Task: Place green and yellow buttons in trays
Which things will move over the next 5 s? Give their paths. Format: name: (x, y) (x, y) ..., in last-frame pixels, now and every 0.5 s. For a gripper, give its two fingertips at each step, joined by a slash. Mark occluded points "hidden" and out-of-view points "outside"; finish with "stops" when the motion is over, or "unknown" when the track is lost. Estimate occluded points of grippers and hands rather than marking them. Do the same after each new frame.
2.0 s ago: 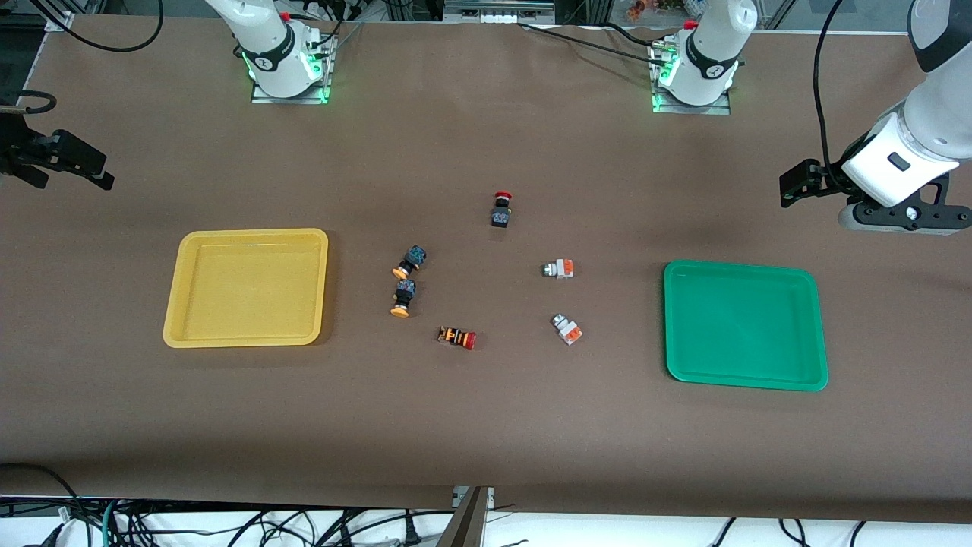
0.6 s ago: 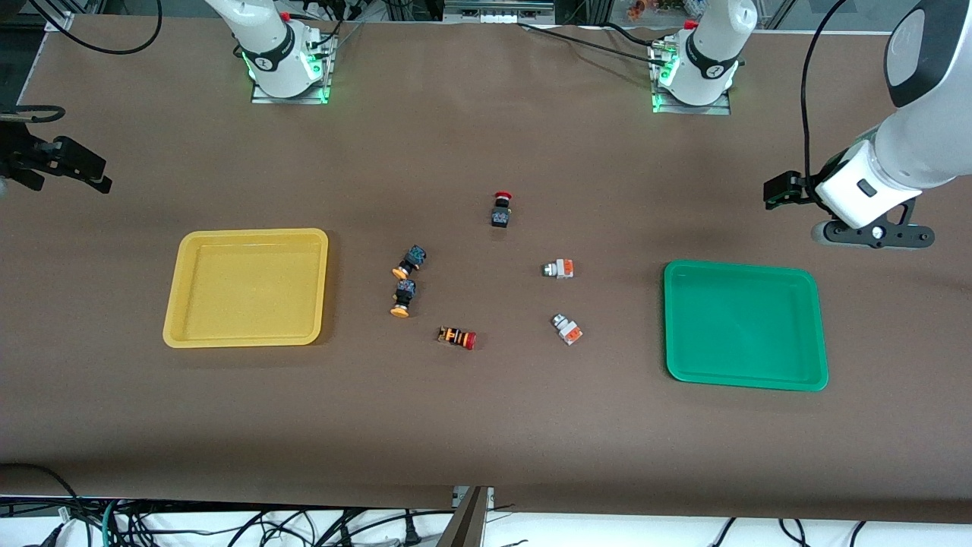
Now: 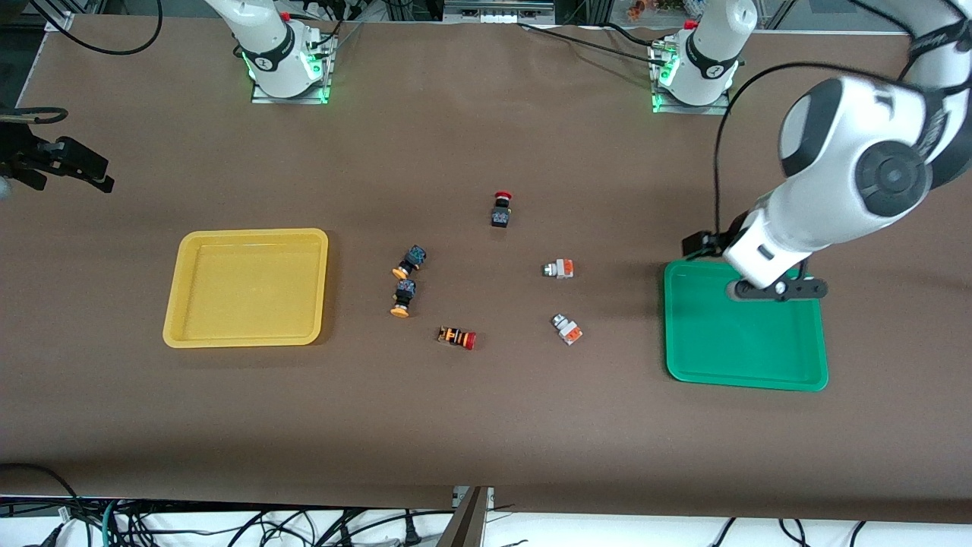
white button with orange tab: (566, 328) (566, 328) (566, 328) (566, 328) (588, 324) (641, 321) (694, 323) (715, 324) stops
black button with yellow cap: (403, 298) (403, 298) (403, 298) (403, 298) (403, 298) (403, 298) (403, 298) (402, 298) (401, 299) (394, 305) (385, 313)
robot's left gripper: (689, 256)/(739, 255) (603, 331)/(644, 311) (555, 344)/(587, 321) (560, 339)/(577, 327) (566, 339)/(580, 329) (661, 330)/(679, 324) (722, 331)/(740, 331) (704, 324)/(743, 326) (613, 292)/(654, 279) (581, 285)/(606, 252) (562, 283)/(566, 245)
robot's right gripper: (47, 186)/(109, 188) (57, 189)/(119, 190) (145, 219)/(201, 220) (242, 264)/(292, 269) (324, 286)/(368, 296) (349, 293)/(389, 305) (372, 292)/(410, 304) (373, 306)/(409, 319) (384, 303)/(420, 315) (389, 304)/(417, 313) (396, 310)/(409, 314)

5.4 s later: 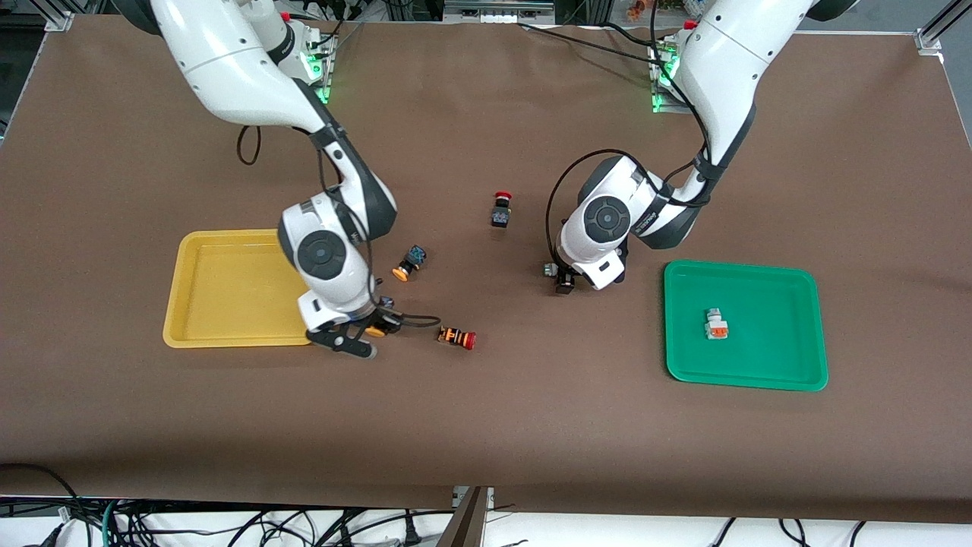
white button with orange tab: (559, 269) (560, 268) (591, 273) (684, 286) (747, 308) (752, 314) stops
black button with yellow cap: (378, 319) (294, 310) (231, 299) (214, 289) (217, 280) stops
robot's left gripper: (558, 282)/(561, 244) (556, 274)/(558, 257) (588, 277)/(591, 259) (676, 294)/(686, 276) (740, 312)/(753, 299) (743, 324)/(764, 304) (743, 321)/(780, 294) (779, 287)/(834, 280) (806, 226)/(868, 226) (788, 209)/(848, 211) (791, 212)/(852, 214)
robot's right gripper: (370, 326)/(384, 331) (283, 326)/(299, 329) (225, 317)/(242, 317) (208, 306)/(223, 305) (213, 293)/(227, 293) (199, 293)/(230, 290) (238, 292)/(269, 294) (315, 277)/(343, 286) (357, 269)/(381, 284) (376, 270)/(396, 290) (391, 264)/(411, 288)

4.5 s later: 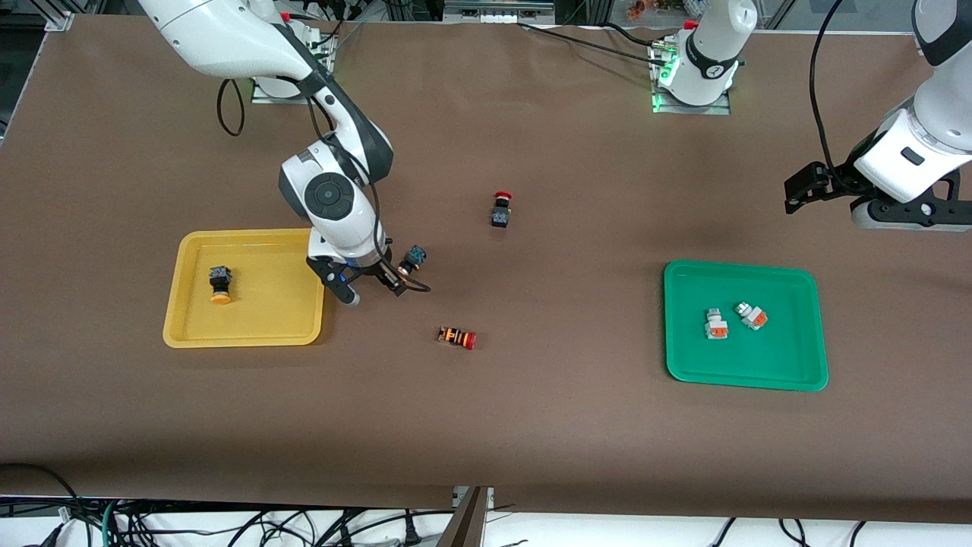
black button with yellow cap: (409, 263) (409, 263) (409, 263) (409, 263) (411, 266) (388, 276) (341, 285) (292, 288) (267, 288) stops
robot's right gripper: (377, 270)/(397, 290) (391, 264)/(411, 288) (393, 261)/(412, 288) (396, 261)/(413, 288) (403, 269)/(412, 284) (391, 283)/(402, 297) (293, 300)/(310, 310) (252, 302)/(271, 309) (263, 298)/(281, 302) (235, 297)/(270, 304) (180, 277)/(224, 285)

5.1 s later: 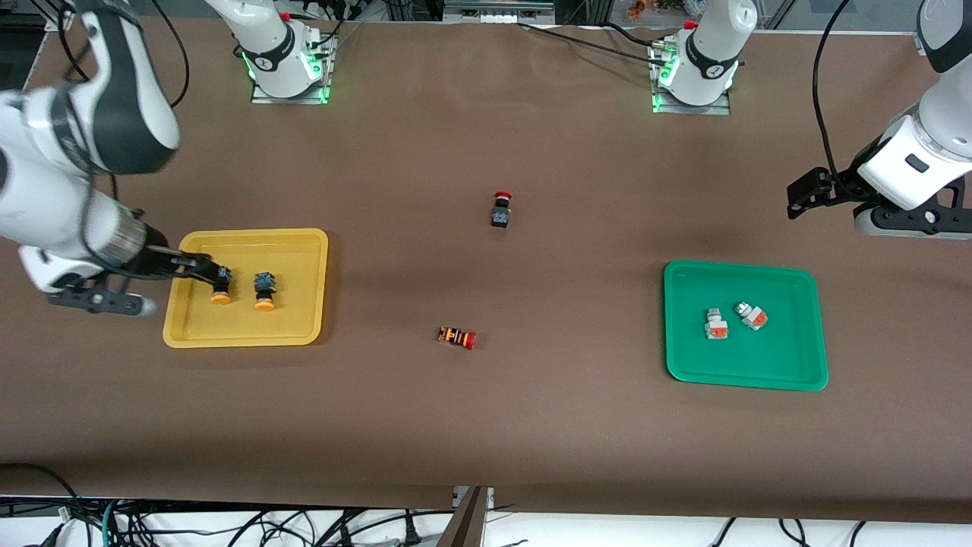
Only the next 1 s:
robot's right gripper: (166, 273)/(212, 280) (59, 232)/(122, 236) outside/(63, 206)

